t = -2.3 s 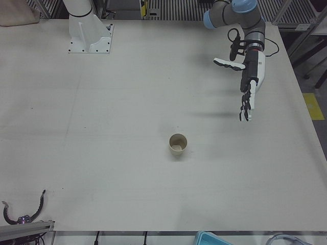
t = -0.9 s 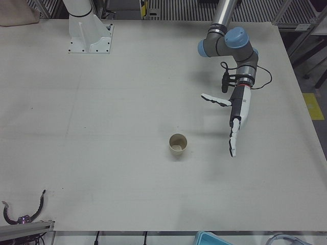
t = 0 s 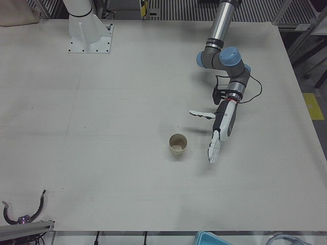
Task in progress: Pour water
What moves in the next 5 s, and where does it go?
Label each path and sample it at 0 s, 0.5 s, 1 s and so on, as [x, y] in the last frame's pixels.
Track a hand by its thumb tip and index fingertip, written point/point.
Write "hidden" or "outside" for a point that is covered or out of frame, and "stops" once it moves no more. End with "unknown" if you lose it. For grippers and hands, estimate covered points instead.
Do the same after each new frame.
beige cup: [178, 144] [178, 144] [177, 144] [176, 144] [176, 144] [176, 143] [177, 141] [175, 139] [171, 136] [168, 134] [168, 130]
white five-fingered robot hand: [190, 112]/[210, 157] [184, 117]/[201, 161] [177, 120]/[192, 164] [171, 123]/[183, 168] [167, 125]/[176, 168] [167, 126]/[174, 160] [167, 127]/[171, 153] [164, 127]/[168, 149] [160, 126]/[164, 146] [156, 126]/[160, 144] [156, 123]/[161, 140]

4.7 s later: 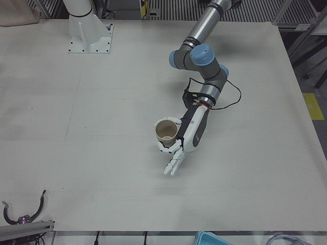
beige cup: [167, 133] [169, 129] [173, 126] [175, 125] [178, 125] [180, 125] [181, 125] [182, 126] [183, 127] [165, 128] [143, 130]
white five-fingered robot hand: [155, 126]/[159, 143] [157, 121]/[161, 138] [160, 118]/[164, 135] [163, 118]/[167, 135] [166, 118]/[170, 134] [168, 117]/[173, 134] [169, 118]/[174, 134] [170, 119]/[175, 135] [171, 120]/[176, 136] [154, 121]/[157, 138] [132, 121]/[134, 140]

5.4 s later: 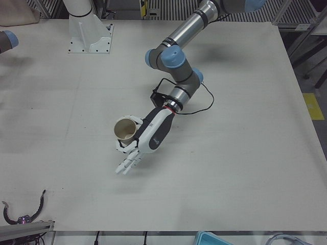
beige cup: [126, 131] [88, 114] [49, 96] [30, 87] [30, 89] [34, 97] [38, 105] [80, 115] [145, 125] [205, 134] [221, 133]
white five-fingered robot hand: [117, 122]/[117, 141] [82, 104]/[77, 124] [48, 86]/[38, 107] [31, 77]/[17, 98] [31, 78]/[17, 100] [34, 86]/[21, 108] [36, 94]/[24, 117] [74, 105]/[67, 126] [134, 117]/[136, 136] [190, 128]/[199, 145] [208, 124]/[220, 146]

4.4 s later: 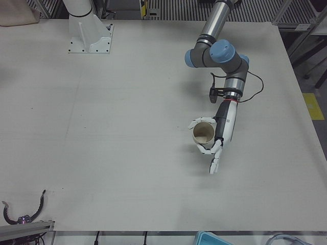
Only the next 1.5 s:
beige cup: [203, 134] [220, 133] [236, 132] [245, 131]
white five-fingered robot hand: [189, 128]/[197, 145] [207, 124]/[218, 146] [225, 120]/[238, 147] [234, 118]/[249, 148]

